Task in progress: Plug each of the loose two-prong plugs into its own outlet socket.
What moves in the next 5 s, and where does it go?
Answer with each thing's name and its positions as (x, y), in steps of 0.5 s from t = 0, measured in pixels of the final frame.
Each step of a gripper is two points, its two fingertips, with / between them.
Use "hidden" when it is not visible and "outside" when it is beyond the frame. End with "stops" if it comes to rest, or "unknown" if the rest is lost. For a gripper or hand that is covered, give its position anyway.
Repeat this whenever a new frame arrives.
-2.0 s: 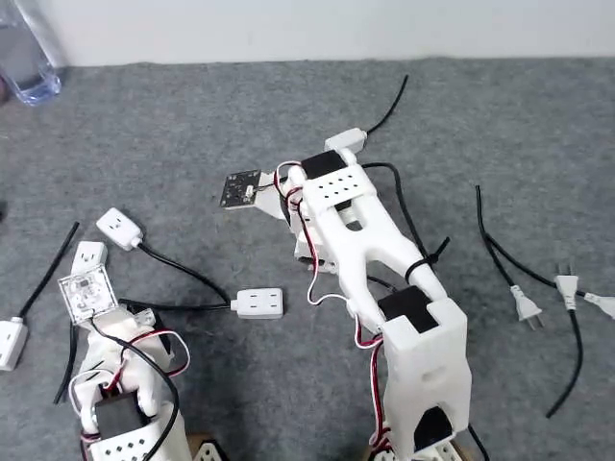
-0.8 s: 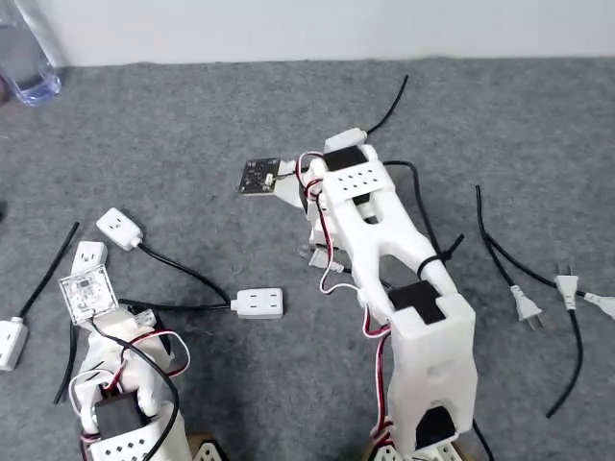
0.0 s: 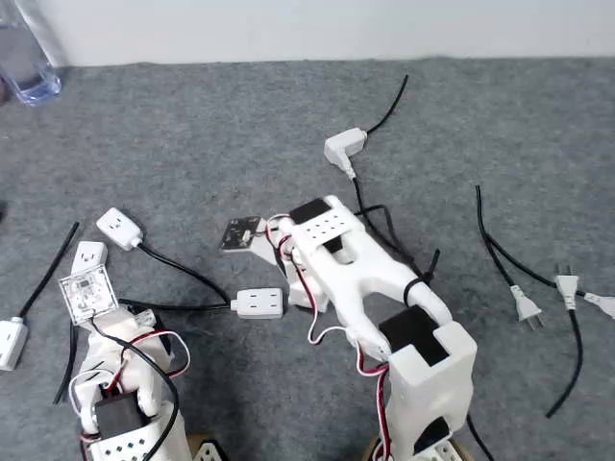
right gripper: (311, 301)/(326, 272) (310, 278)/(324, 250) (310, 278)/(324, 250) (309, 279)/(324, 251) (308, 281)/(324, 252) (309, 281)/(324, 252) (319, 272)/(328, 252) (320, 269)/(327, 254) (320, 269)/(327, 254) (330, 270)/(336, 254) (340, 270)/(345, 255)

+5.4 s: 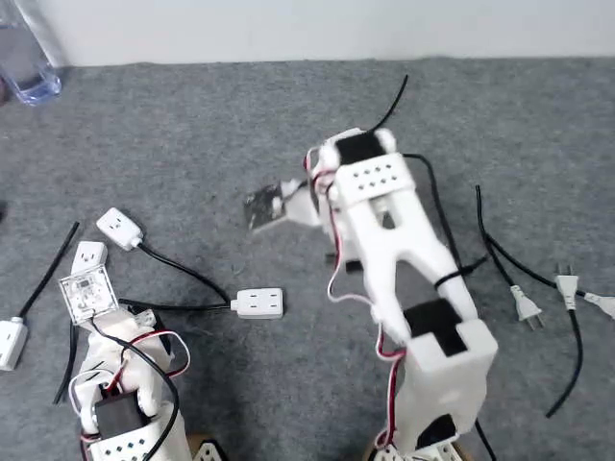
white two-prong plug with black cord: hidden hidden (381, 332) (381, 316) (381, 317) (381, 318) (381, 318) (381, 318) (380, 320) stops
right gripper: (348, 271)/(352, 255) (341, 313)/(343, 297) (336, 344)/(336, 327) (336, 328)/(336, 311) (323, 298)/(329, 275) (335, 316)/(349, 284) (353, 319)/(376, 280) (348, 318)/(377, 274) (341, 330)/(366, 286) (338, 336)/(355, 296) (338, 341)/(350, 303)

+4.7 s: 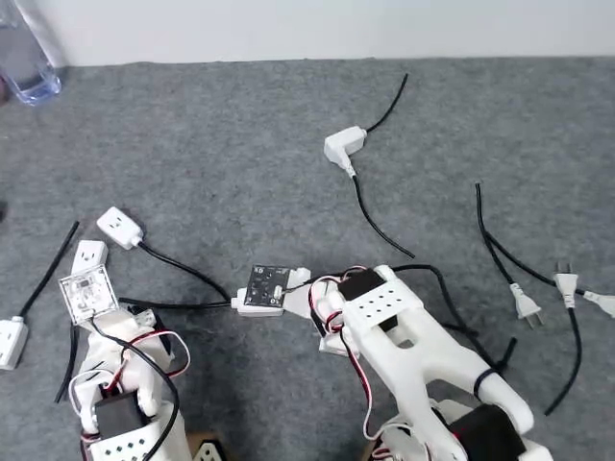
right gripper: (337, 339)/(351, 300) (338, 343)/(350, 305) (333, 350)/(346, 311) (335, 354)/(349, 314) (335, 363)/(349, 319) (331, 371)/(337, 323) (328, 360)/(336, 313) (333, 352)/(340, 307) (333, 347)/(339, 307) (334, 344)/(339, 307) (334, 341)/(339, 307)

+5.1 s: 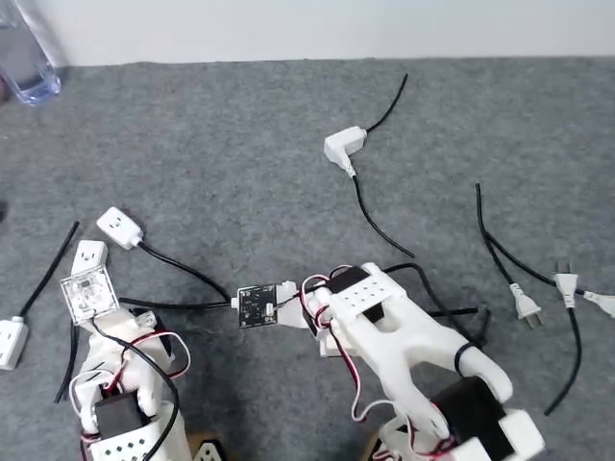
white two-prong plug with black cord: (378, 317) (378, 317) (378, 317) (378, 317) (379, 317) (379, 317) (371, 314) (374, 303) (383, 277) (373, 263) (359, 272)
left gripper: (144, 311)/(153, 314) (144, 311)/(153, 314) (144, 311)/(153, 314) (144, 311)/(153, 314) (144, 311)/(153, 314) (144, 311)/(153, 314) (159, 284)/(165, 284) (186, 224)/(192, 223) (217, 209)/(222, 208) (283, 232)/(289, 233) (281, 233)/(286, 234)
right gripper: (334, 340)/(339, 307) (333, 334)/(337, 309) (334, 333)/(337, 312) (334, 330)/(337, 313) (335, 324)/(339, 307) (335, 323)/(339, 306) (328, 306)/(334, 290) (330, 293)/(338, 277) (335, 273)/(342, 257) (325, 265)/(329, 248) (311, 279)/(314, 261)

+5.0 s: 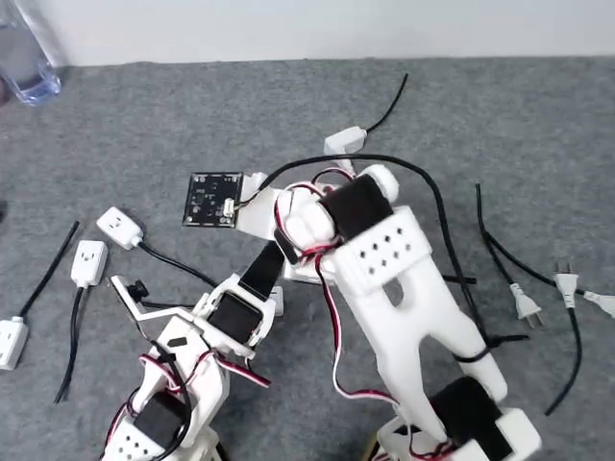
left gripper: (281, 233)/(286, 234) (277, 233)/(282, 234) (272, 232)/(278, 233) (269, 231)/(275, 232) (265, 228)/(271, 229) (217, 219)/(222, 219) (141, 226)/(146, 225) (117, 262)/(124, 260) (93, 297)/(101, 296) (88, 304)/(96, 303) (88, 304)/(96, 303)
right gripper: (311, 279)/(314, 261) (314, 276)/(318, 258) (317, 273)/(322, 255) (318, 278)/(325, 260) (315, 287)/(322, 270) (312, 279)/(317, 262) (307, 275)/(310, 258) (294, 288)/(296, 272) (280, 302)/(282, 285) stops

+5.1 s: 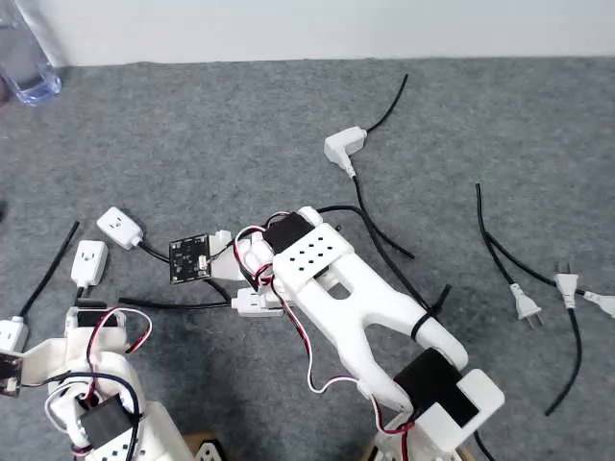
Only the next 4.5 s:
white two-prong plug with black cord: hidden hidden hidden hidden hidden hidden (346, 332) (351, 334) (364, 346) (375, 357)
white outlet socket with black cord: (224, 304) (224, 304) (224, 304) (222, 304) (219, 302) (215, 301) (209, 302) (200, 308) stops
left gripper: (88, 304)/(96, 303) (88, 304)/(96, 303) (88, 304)/(96, 303) (88, 304)/(96, 303) (88, 304)/(96, 303) (88, 304)/(96, 303) (91, 303)/(98, 302) (97, 300)/(104, 300) (126, 289)/(134, 290) (154, 279)/(161, 280)
right gripper: (281, 304)/(282, 288) (281, 304)/(282, 288) (281, 304)/(282, 287) (284, 308)/(285, 292) (291, 319)/(293, 302) (299, 330)/(301, 313) (306, 334)/(309, 317) (313, 327)/(319, 312) (326, 332)/(336, 318) (337, 340)/(349, 327)

